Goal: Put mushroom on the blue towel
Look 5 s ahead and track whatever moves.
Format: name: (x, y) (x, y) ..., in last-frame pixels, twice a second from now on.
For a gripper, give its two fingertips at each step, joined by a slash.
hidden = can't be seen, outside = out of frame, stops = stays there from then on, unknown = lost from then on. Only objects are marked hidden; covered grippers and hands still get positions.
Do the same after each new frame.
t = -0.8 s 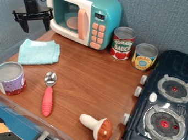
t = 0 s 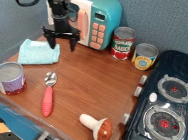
brown and white toy mushroom: (98, 127) (98, 127) (98, 127) (98, 127) (97, 127) (96, 125) (90, 100) (80, 72) (56, 53) (37, 50) (34, 52)
black robot gripper: (53, 49)/(72, 51) (65, 70)/(83, 79) (77, 92)/(93, 108) (87, 108)/(99, 124) (96, 121)/(103, 131) (98, 123)/(102, 130) (93, 97)/(96, 103) (83, 69)/(87, 72) (59, 49)/(63, 51) (39, 46)/(45, 47) (30, 44)/(43, 44)

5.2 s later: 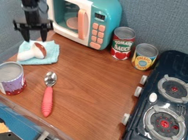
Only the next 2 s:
black robot gripper: (28, 42)/(44, 41) (23, 28)/(46, 28) stops

